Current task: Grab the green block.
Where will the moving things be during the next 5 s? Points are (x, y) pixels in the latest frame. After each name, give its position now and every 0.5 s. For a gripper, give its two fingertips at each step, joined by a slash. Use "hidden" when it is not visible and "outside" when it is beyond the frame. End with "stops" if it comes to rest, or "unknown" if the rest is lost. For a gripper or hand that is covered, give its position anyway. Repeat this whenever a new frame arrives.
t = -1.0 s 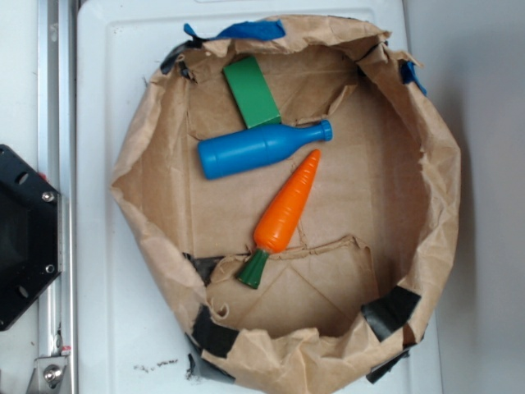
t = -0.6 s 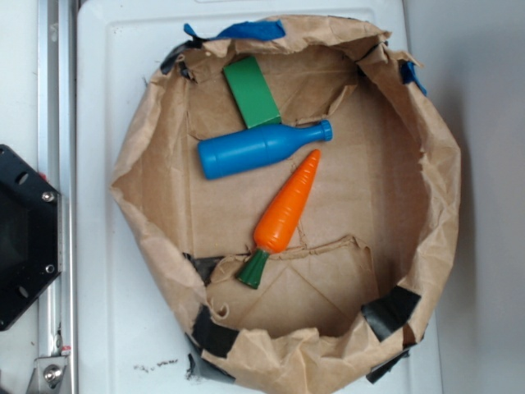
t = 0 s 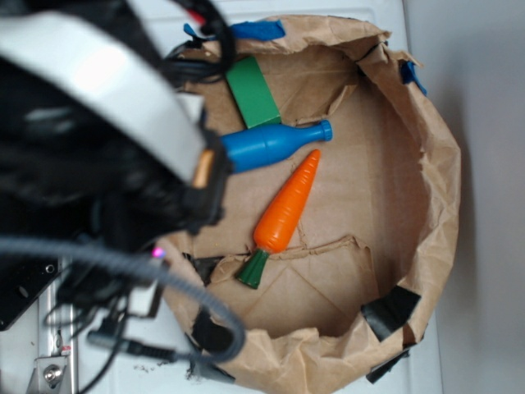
blue plastic bottle: (261, 148) (261, 148) (261, 148) (261, 148) (261, 148) (261, 148) (261, 148) (261, 149) (264, 154) (266, 158) (268, 159)
robot's right gripper: (177, 141)/(157, 256) (280, 92)/(232, 178) (278, 93)/(225, 159) (281, 95)/(227, 156) (281, 96)/(227, 157) (265, 82)/(205, 132) (276, 76)/(215, 120) (280, 73)/(221, 116) (284, 78)/(224, 116) (277, 87)/(222, 121) (276, 91)/(232, 123)

